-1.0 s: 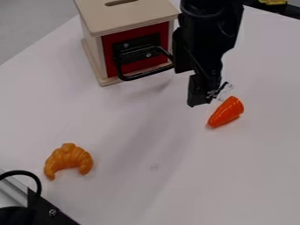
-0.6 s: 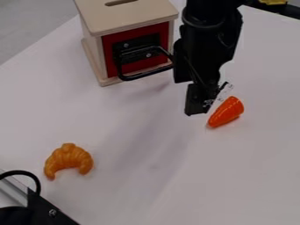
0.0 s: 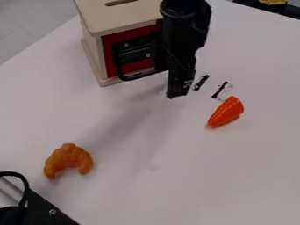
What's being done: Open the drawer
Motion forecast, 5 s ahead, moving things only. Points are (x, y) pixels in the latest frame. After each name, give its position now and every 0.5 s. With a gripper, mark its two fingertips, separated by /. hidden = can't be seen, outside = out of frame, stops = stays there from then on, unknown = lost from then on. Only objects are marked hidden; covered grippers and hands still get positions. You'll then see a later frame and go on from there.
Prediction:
red wooden drawer with black handle: (135, 48) (135, 48) (135, 48) (135, 48) (135, 49) (137, 51) (140, 57) (143, 62) (145, 65) (147, 67) (149, 69)
black robot gripper: (176, 96)/(162, 70) (173, 90)/(161, 67) (169, 87)/(157, 65) (167, 87)/(158, 71) (164, 87)/(159, 77) (165, 90)/(161, 81) (171, 98)/(166, 89) (177, 108)/(173, 98) (182, 115)/(177, 105) (187, 119)/(181, 105) (192, 123)/(183, 103)

